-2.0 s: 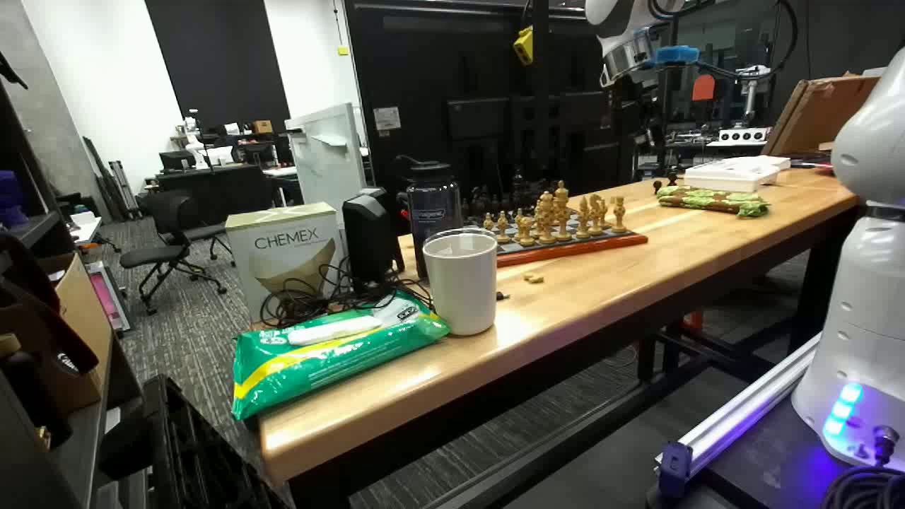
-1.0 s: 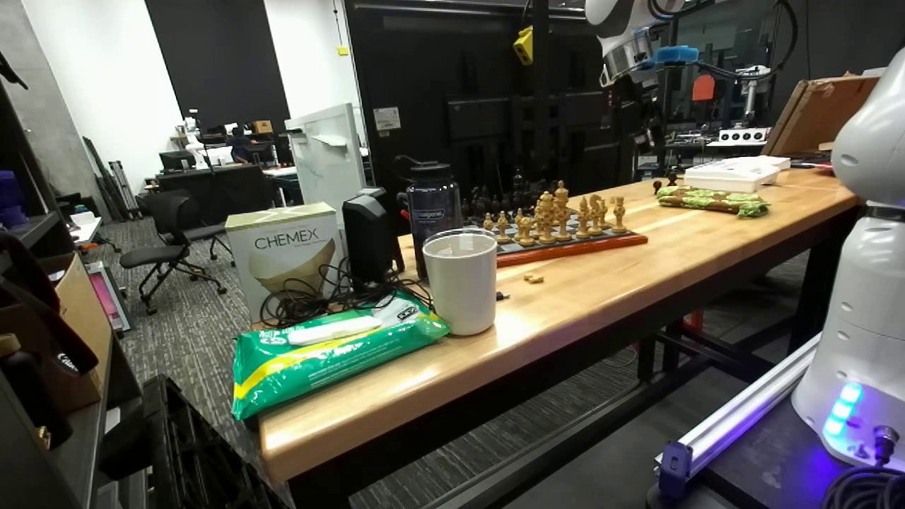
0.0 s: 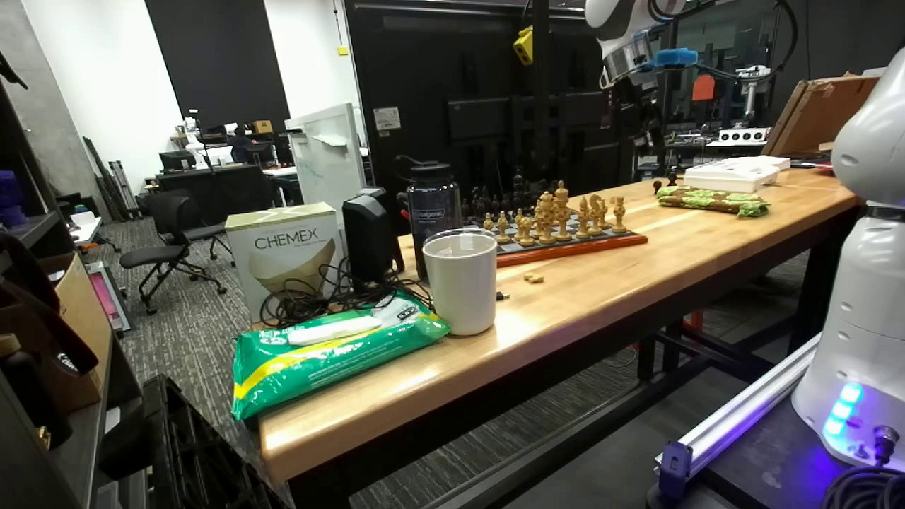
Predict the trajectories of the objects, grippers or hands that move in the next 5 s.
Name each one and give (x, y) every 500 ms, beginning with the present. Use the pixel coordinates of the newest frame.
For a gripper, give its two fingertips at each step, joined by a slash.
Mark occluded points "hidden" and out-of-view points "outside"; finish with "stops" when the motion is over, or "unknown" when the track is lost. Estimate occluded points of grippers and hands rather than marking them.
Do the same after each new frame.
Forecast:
gripper: (659, 150)/(646, 157) (650, 161)/(639, 171) (652, 186)/(641, 197) (623, 189)/(609, 199) (607, 190)/(588, 198) (608, 193)/(588, 201) (613, 191)/(597, 201) (613, 192)/(605, 203) (609, 195)/(607, 207) (605, 194)/(605, 206) (601, 198)/(602, 209)

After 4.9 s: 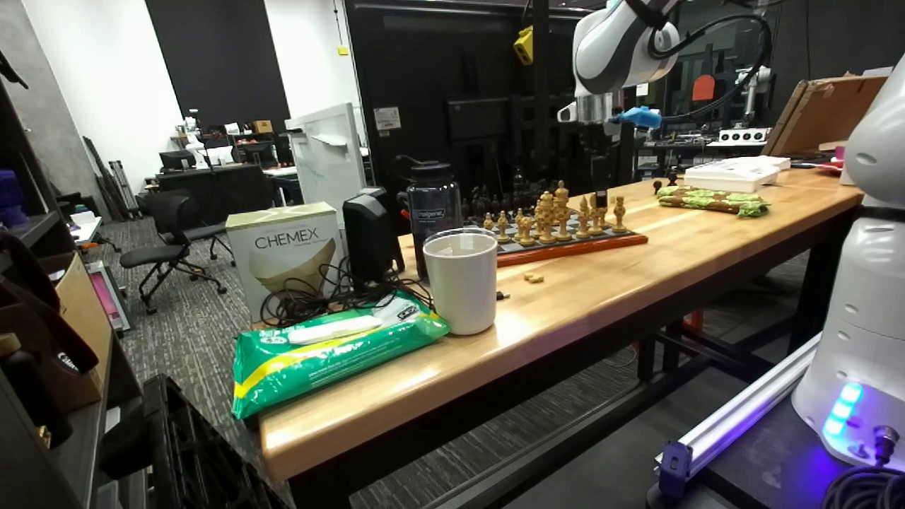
light wooden chess bishop: (594, 215) (594, 215) (594, 215) (594, 215) (594, 215) (595, 214) (597, 205) (595, 195) (594, 185) (589, 175) (584, 170)
gripper: (601, 196)/(602, 208) (600, 204)/(602, 213) (597, 206)/(599, 213) (596, 207)/(597, 209) (596, 207)/(597, 209) (597, 205)/(597, 206) (597, 197)/(598, 198) (598, 184)/(599, 185) (596, 177)/(596, 179) (592, 167)/(592, 168) (588, 160)/(587, 162)

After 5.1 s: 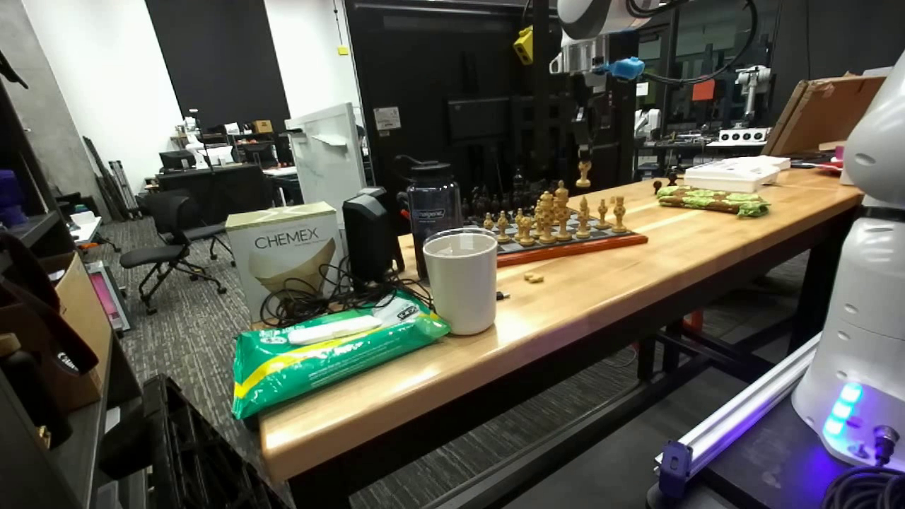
light wooden chess bishop: (583, 168) (576, 172) (573, 175) (575, 179) (577, 182) (576, 186) (574, 188) (575, 192) (575, 197) stops
gripper: (587, 161)/(586, 162) (579, 163)/(577, 164) (575, 167)/(574, 168) (579, 171)/(577, 172) (580, 173)/(578, 174) (579, 178)/(576, 179) (578, 180)/(576, 181) (579, 183)/(577, 184) (579, 190)/(577, 190) stops

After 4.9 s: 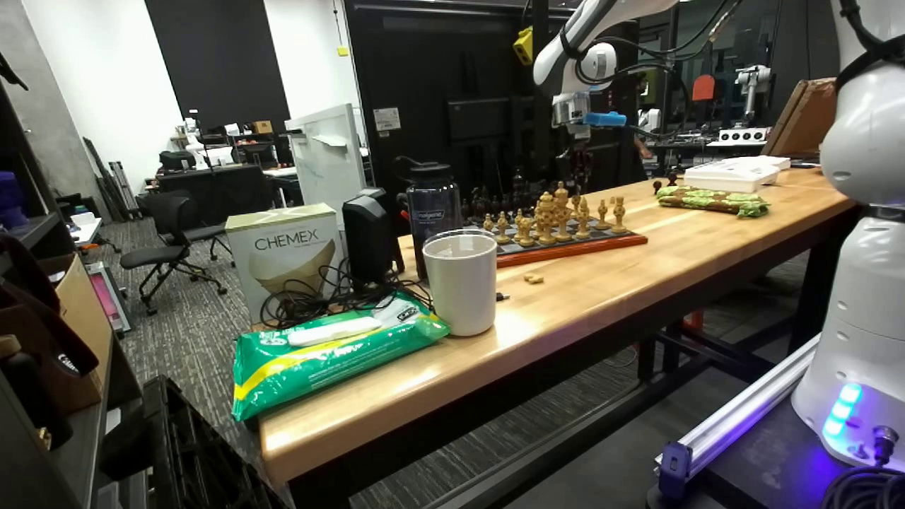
gripper: (582, 193)/(574, 195) (585, 187)/(569, 191) (582, 178)/(565, 181) (580, 179)/(564, 185) (579, 177)/(566, 186) (579, 176)/(567, 186) (582, 169)/(574, 178) (588, 168)/(589, 173) (589, 175)/(600, 178) (582, 188)/(598, 192) (579, 194)/(596, 200)

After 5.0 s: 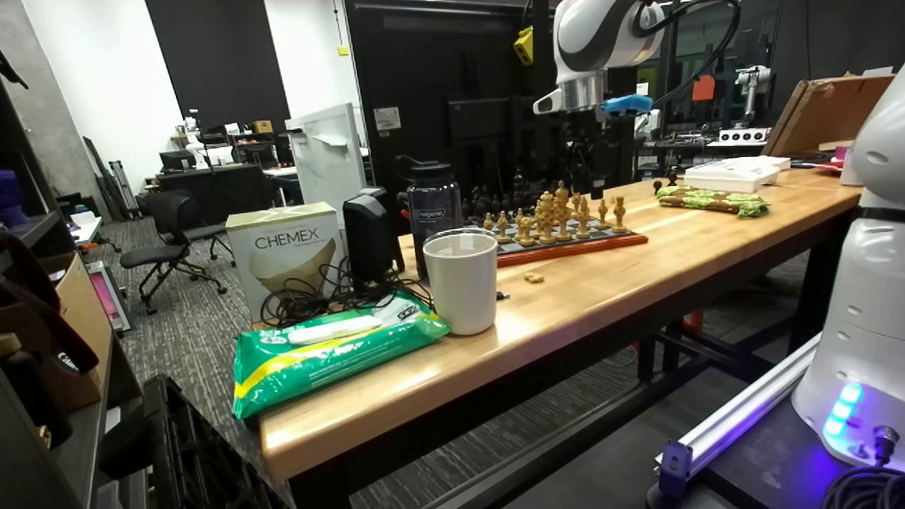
gripper: (579, 194)/(596, 200) (578, 193)/(598, 200) (574, 186)/(595, 194) (569, 180)/(591, 188) (560, 176)/(582, 185) (555, 178)/(576, 186) (550, 184)/(571, 192) (550, 187)/(566, 193) (550, 189)/(566, 195) (553, 191)/(568, 196) (557, 195)/(569, 199)

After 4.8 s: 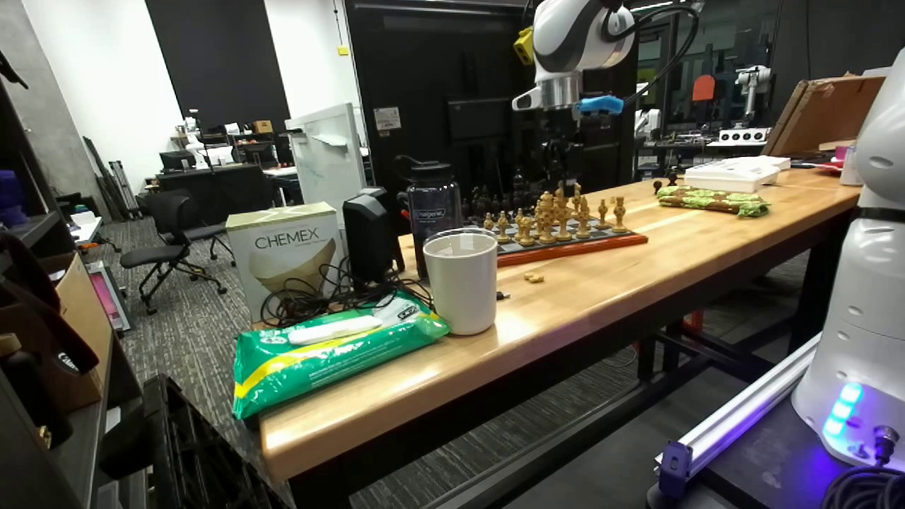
light wooden chess king: (561, 212) (561, 212) (561, 211) (561, 208) (561, 199) (560, 186) (558, 179) (554, 174) stops
gripper: (555, 193)/(569, 198) (558, 196)/(569, 199) (560, 196)/(567, 198) (561, 194)/(567, 196) (560, 186)/(566, 187) (562, 169)/(566, 170) (561, 163)/(563, 165) (559, 159)/(558, 161) (557, 152)/(555, 154) stops

